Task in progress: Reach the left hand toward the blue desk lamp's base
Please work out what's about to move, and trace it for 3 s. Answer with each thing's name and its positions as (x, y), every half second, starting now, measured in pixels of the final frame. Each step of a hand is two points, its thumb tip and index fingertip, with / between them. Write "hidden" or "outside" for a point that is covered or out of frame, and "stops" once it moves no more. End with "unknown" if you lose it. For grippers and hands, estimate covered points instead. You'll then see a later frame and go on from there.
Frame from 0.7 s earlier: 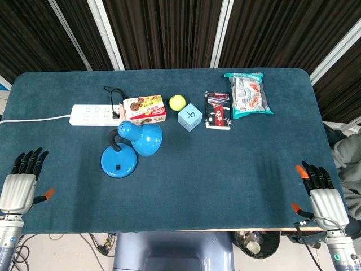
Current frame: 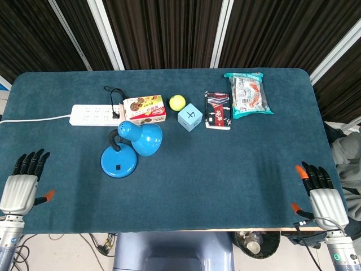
left robot hand: (55, 190)/(49, 152) (65, 186)/(68, 154) (92, 184)/(100, 159) (103, 187)/(112, 163) (109, 192)/(119, 167) stops

